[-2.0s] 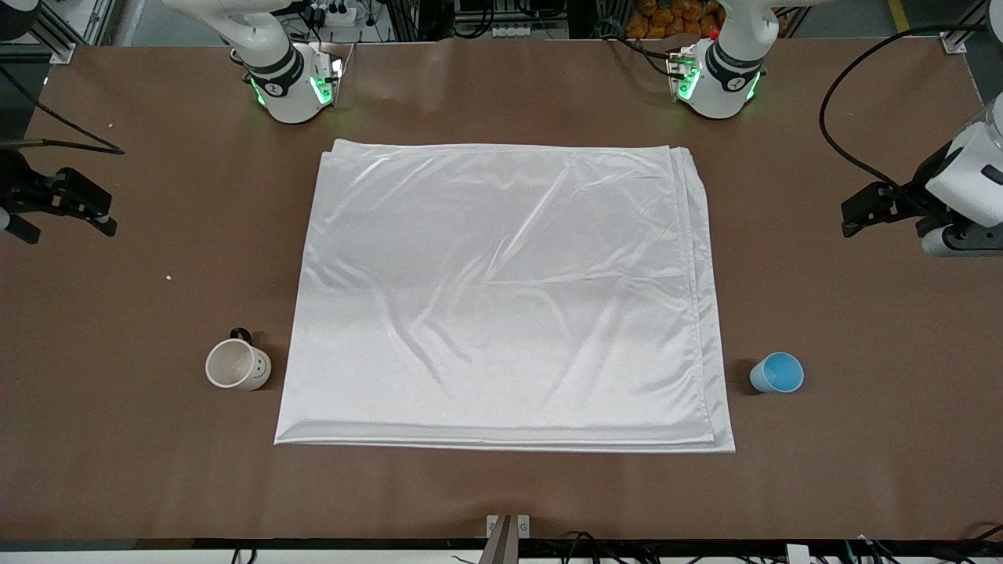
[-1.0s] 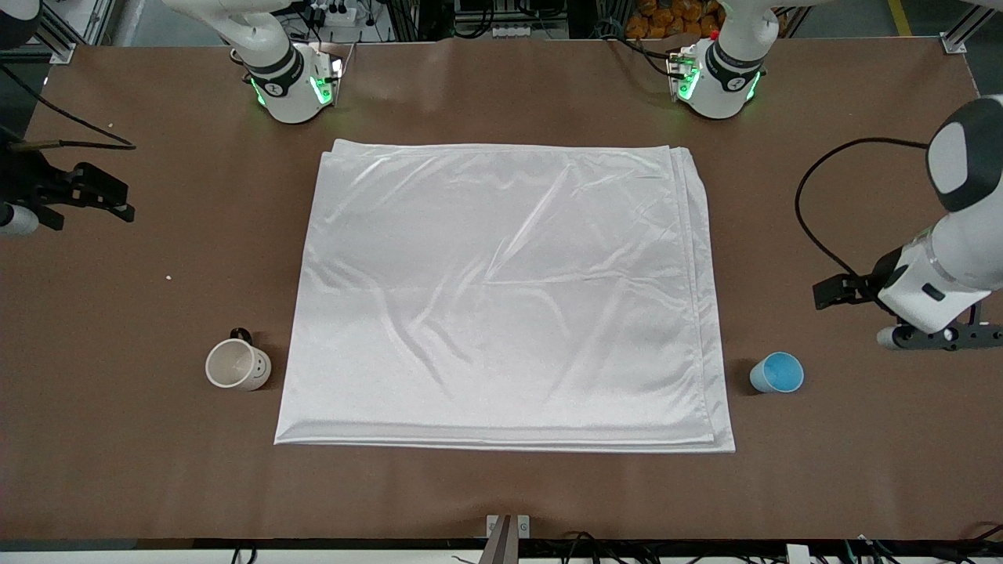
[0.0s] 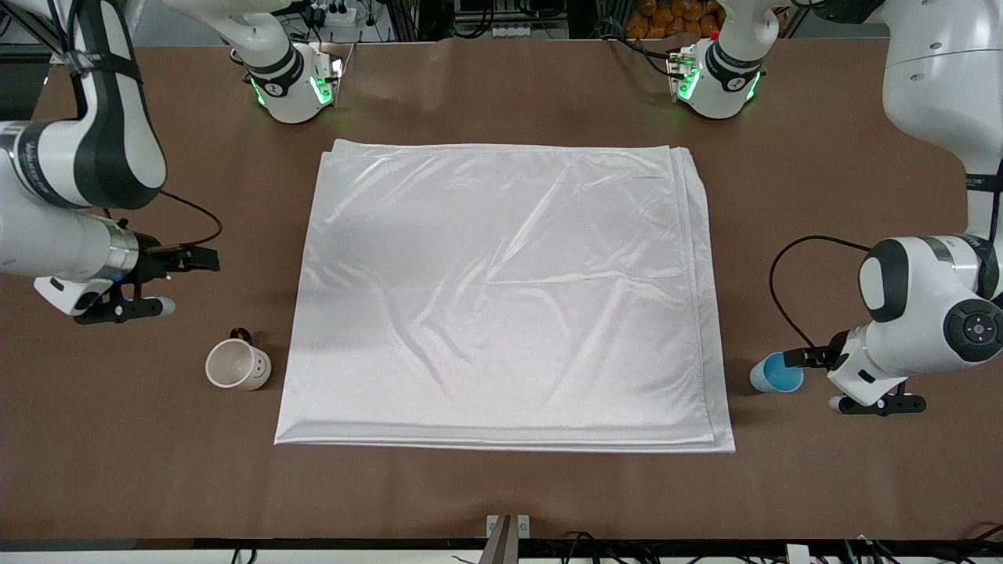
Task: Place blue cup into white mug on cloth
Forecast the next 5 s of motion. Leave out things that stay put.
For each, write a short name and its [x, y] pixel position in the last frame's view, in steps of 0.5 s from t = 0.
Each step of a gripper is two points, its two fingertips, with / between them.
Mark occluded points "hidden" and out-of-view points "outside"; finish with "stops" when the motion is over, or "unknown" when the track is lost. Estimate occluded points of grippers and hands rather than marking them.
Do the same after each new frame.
white mug: [238, 363] [238, 363] [239, 364] [240, 365] [241, 366] [246, 369] [287, 366] [361, 353] [426, 340] [471, 329] [503, 320]
blue cup: [777, 373] [777, 373] [778, 374] [780, 375] [781, 377] [783, 378] [765, 372] [720, 360] [663, 342] [631, 332] [614, 328]
robot's left gripper: [790, 363]/[837, 361] [785, 368]/[831, 365] [778, 373]/[822, 371] [788, 373]/[798, 372] [793, 375]/[795, 375] [805, 378]/[807, 378] [780, 370]/[783, 369] [734, 357]/[737, 356] [675, 337]/[677, 336] [641, 326]/[643, 325] [627, 322]/[629, 320]
robot's right gripper: [166, 271]/[215, 265] [197, 306]/[241, 301] [219, 324]/[254, 320] [228, 334]/[256, 331] [242, 336]/[250, 335] [238, 340]/[247, 338] [283, 337]/[292, 335] [366, 317]/[376, 316] [426, 306]/[435, 306] [474, 301]/[483, 301] [504, 287]/[513, 288]

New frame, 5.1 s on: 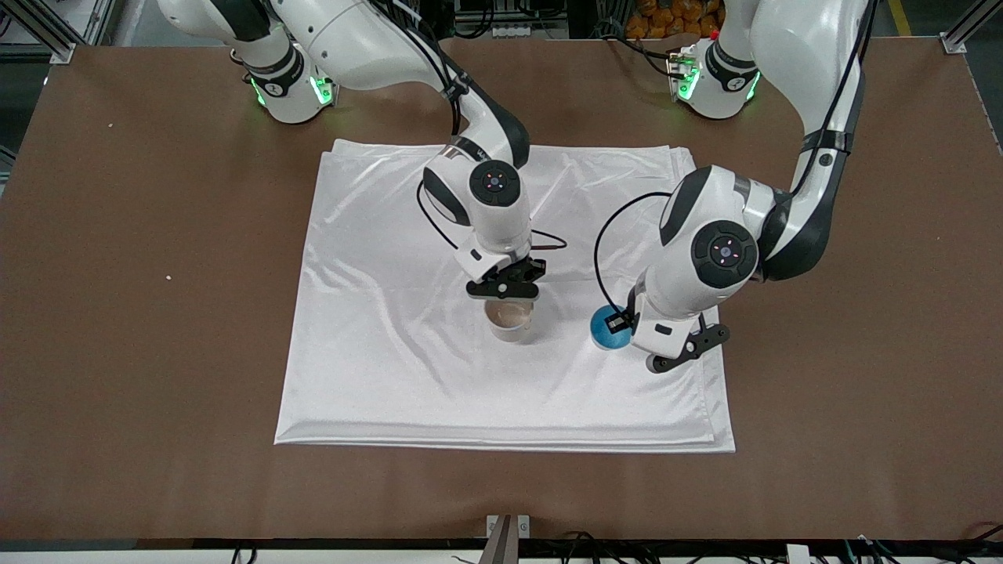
blue cup: [611, 327] [610, 327] [576, 314] [531, 306] [506, 307] stops
robot's left gripper: [625, 321]/[627, 320] [624, 321]/[626, 320] [596, 309]/[598, 308] [546, 300]/[548, 299] [516, 298]/[519, 297] [516, 302]/[518, 301] [515, 307]/[525, 303] [522, 330]/[562, 312] [623, 379]/[663, 357] [724, 393]/[768, 378] [777, 359]/[821, 349]
robot's right gripper: [508, 285]/[517, 285] [504, 287]/[517, 288] [483, 276]/[528, 279] [436, 253]/[489, 259] [341, 228]/[402, 232] [217, 209]/[283, 209] [127, 216]/[191, 216] [134, 231]/[195, 232] [115, 238]/[175, 239] [88, 237]/[149, 238] [82, 229]/[144, 225]

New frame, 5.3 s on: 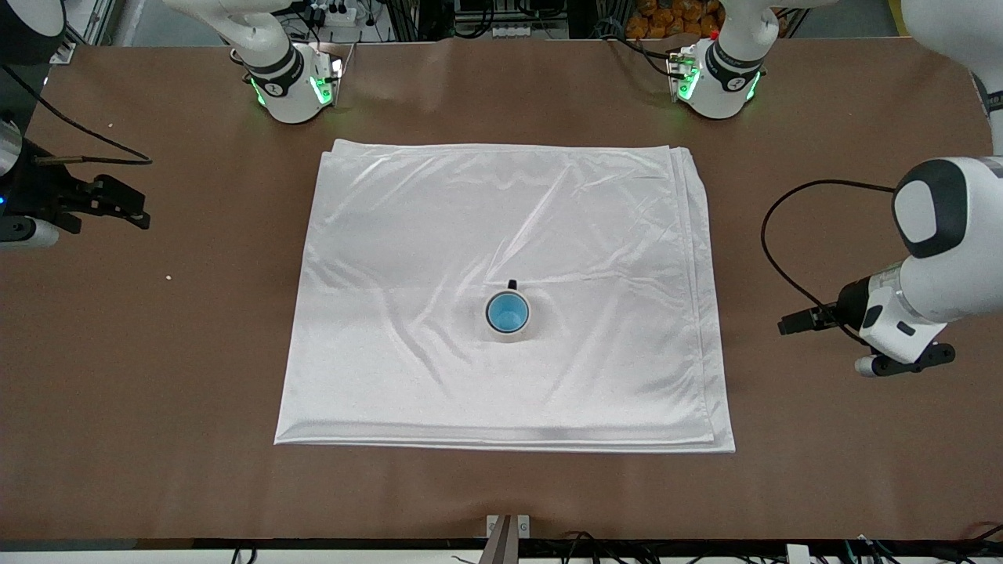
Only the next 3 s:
robot's left gripper: [782, 329]/[827, 320] [828, 278]/[884, 273] [849, 241]/[911, 237] [858, 205]/[923, 201] [844, 196]/[909, 195] [848, 189]/[913, 187] [848, 188]/[913, 187]

